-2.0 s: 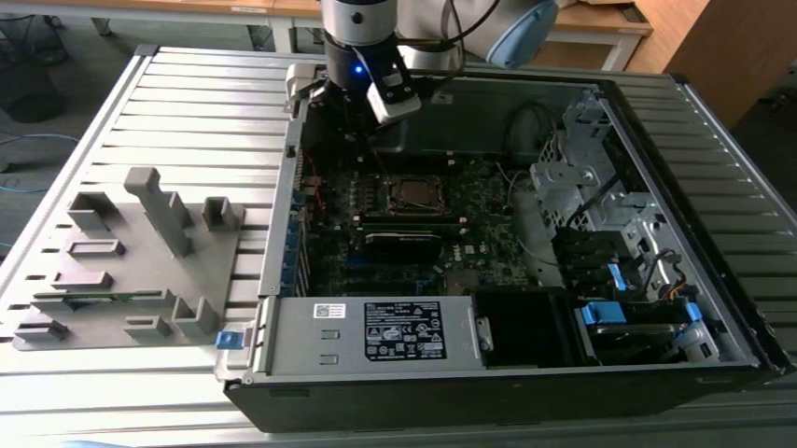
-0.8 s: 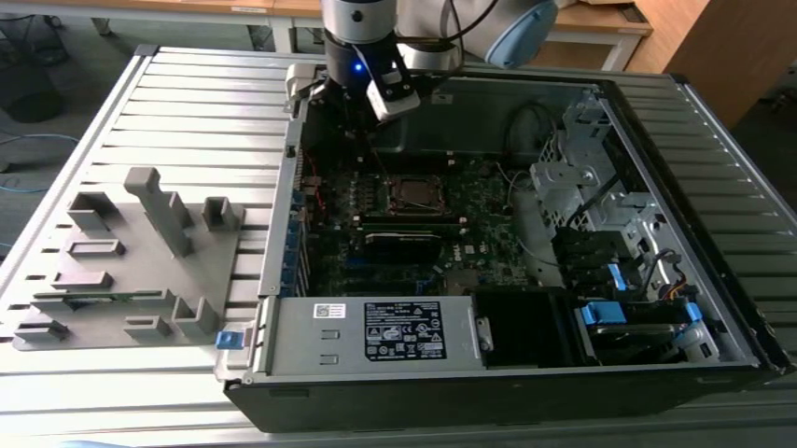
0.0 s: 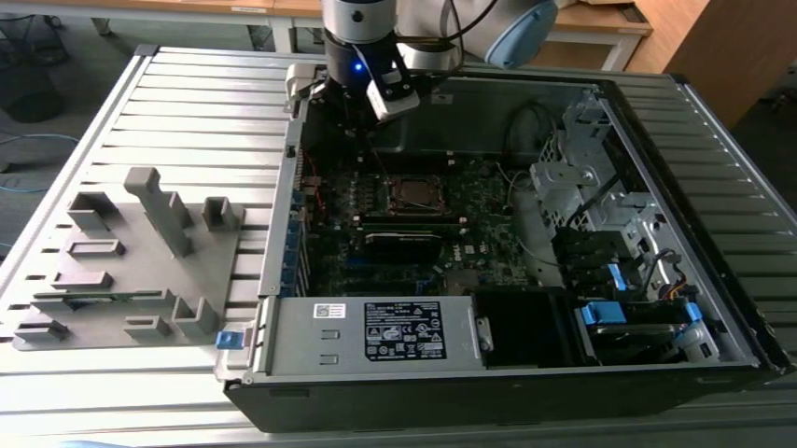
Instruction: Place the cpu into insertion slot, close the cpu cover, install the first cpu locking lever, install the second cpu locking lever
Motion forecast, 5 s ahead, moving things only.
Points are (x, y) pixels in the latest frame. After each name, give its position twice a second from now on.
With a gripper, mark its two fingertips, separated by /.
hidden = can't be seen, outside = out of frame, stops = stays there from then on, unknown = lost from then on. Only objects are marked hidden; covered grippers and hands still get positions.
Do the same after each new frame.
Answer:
metal CPU locking lever: (375, 157) (376, 157) (377, 156) (378, 156) (379, 156) (381, 156) (384, 155) (387, 154) (390, 154) (396, 158) (402, 161)
gripper: (366, 146)/(365, 146) (366, 146)/(365, 146) (366, 145)/(365, 145) (367, 144)/(366, 144) (370, 144)/(369, 144) (374, 144)/(373, 144) (378, 144)/(378, 144) (382, 144)/(382, 144) (386, 144)/(386, 144) (391, 144)/(390, 144) (393, 144)/(393, 144)

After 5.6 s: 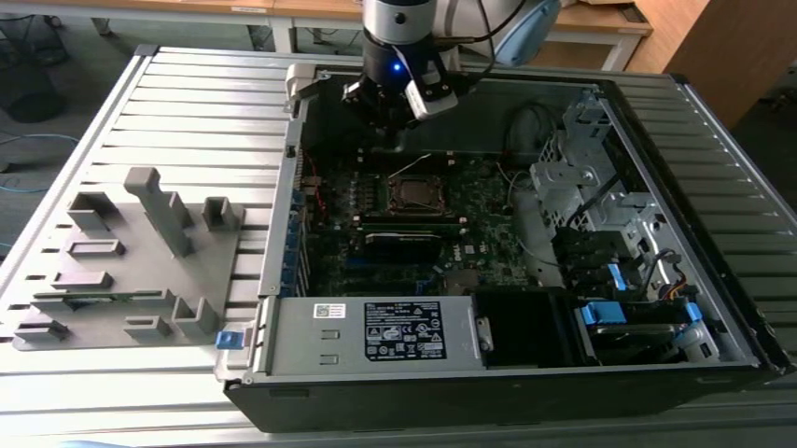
gripper: (393, 143)/(393, 143) (393, 142)/(393, 142) (393, 142)/(393, 142) (393, 140)/(393, 140) (393, 140)/(393, 140) (393, 143)/(393, 143) (396, 144)/(395, 144) (401, 144)/(400, 144) (407, 144)/(406, 144) stops

